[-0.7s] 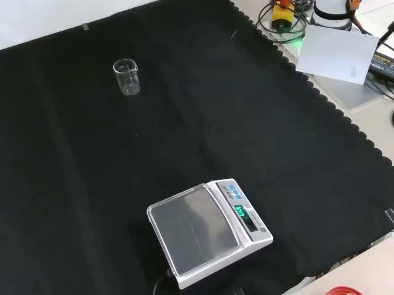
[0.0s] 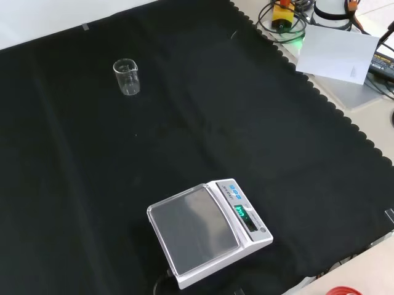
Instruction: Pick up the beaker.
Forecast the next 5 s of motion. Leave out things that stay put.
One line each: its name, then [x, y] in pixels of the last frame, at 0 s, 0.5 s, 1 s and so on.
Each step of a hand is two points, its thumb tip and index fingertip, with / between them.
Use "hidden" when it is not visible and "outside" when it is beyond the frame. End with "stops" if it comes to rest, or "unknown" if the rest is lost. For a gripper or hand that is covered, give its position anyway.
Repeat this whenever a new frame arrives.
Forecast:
white robot hand: outside outside [195, 15]/[147, 0] [189, 22]/[141, 4] [175, 36]/[129, 13] [163, 51]/[118, 27] [153, 64]/[109, 43] [143, 78]/[100, 59] [140, 82]/[104, 63] [137, 87]/[108, 66] [135, 86]/[109, 66]

